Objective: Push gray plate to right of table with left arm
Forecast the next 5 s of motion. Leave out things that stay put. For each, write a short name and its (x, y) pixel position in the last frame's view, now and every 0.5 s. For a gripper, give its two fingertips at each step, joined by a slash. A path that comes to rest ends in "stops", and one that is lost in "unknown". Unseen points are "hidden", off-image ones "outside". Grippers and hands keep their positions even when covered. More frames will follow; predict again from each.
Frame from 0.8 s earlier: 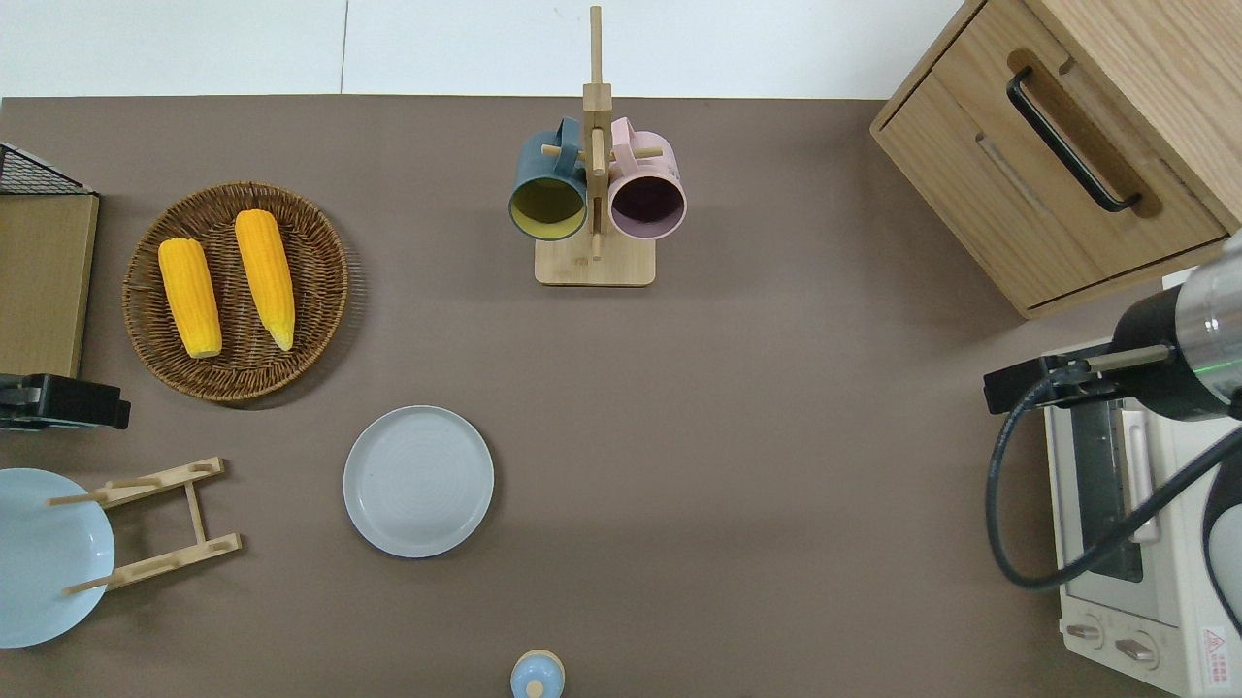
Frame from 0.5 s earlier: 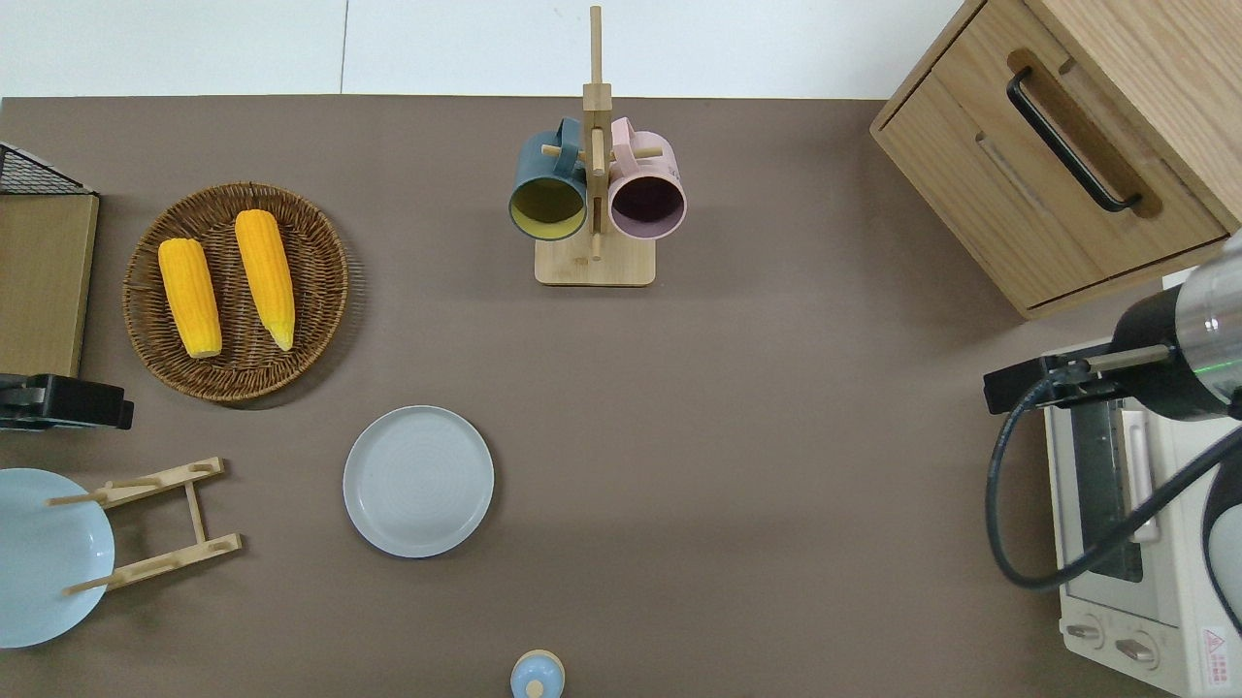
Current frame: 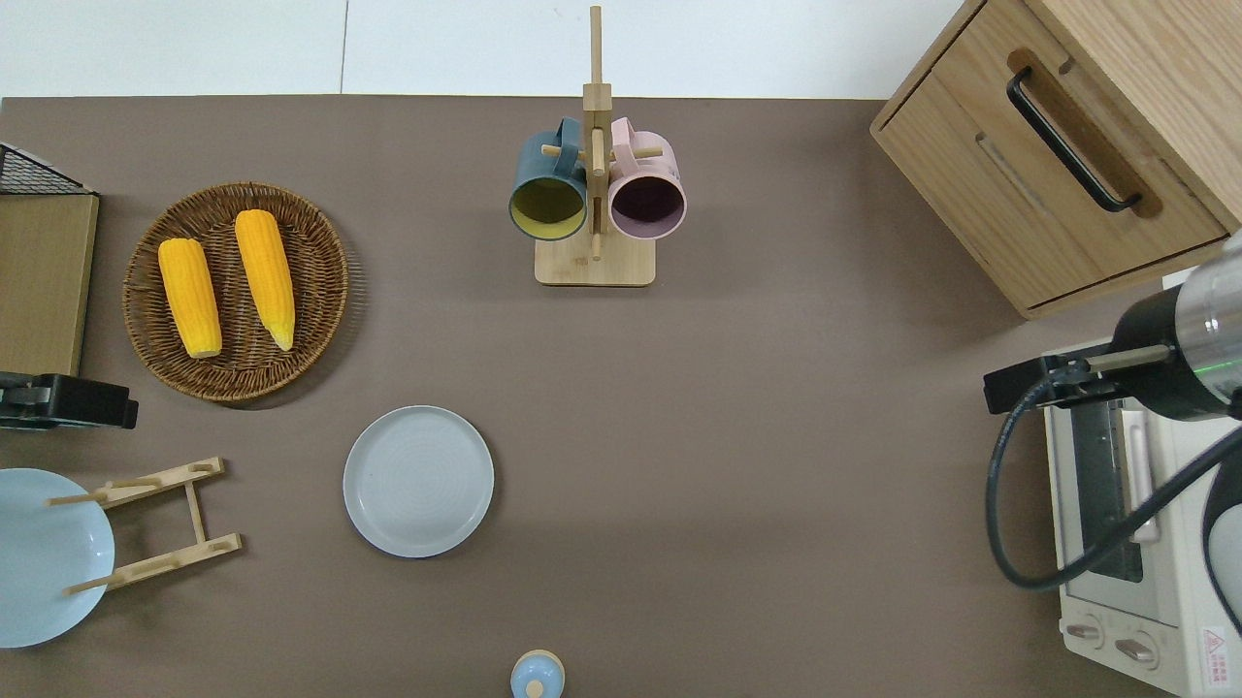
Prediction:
gray plate: (419, 481) (419, 481) (419, 481) (419, 481) (419, 481) (419, 481) (419, 481) (424, 481) (430, 481) (435, 480) (461, 481)
left gripper: (138, 407)/(136, 423) (151, 414)/(149, 431) (199, 425)/(197, 442) (277, 439)/(277, 457) (330, 450)/(330, 466) (361, 455)/(361, 471) (394, 465)/(394, 479) (390, 469)/(390, 483) (386, 471)/(386, 485) (392, 471)/(392, 485) (420, 474)/(420, 488)

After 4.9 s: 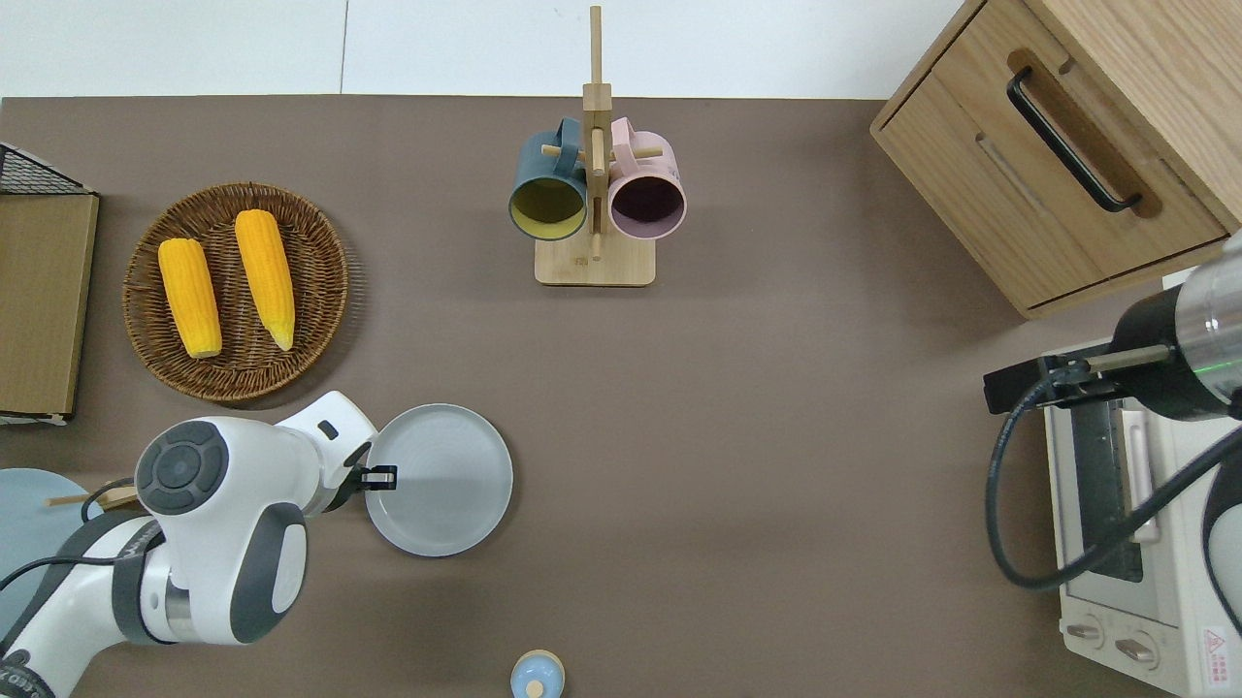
gray plate: (439, 479) (523, 487) (608, 495) (712, 490) (741, 489) stops
left gripper: (396, 471)/(396, 485) (488, 482)/(488, 496) (580, 494)/(580, 507) (691, 491)/(691, 504) (723, 491)/(723, 504) (729, 489)/(729, 503) (716, 484)/(716, 499) (653, 468)/(653, 485) (566, 448)/(566, 466) (429, 419)/(428, 439) (292, 395)/(290, 416)

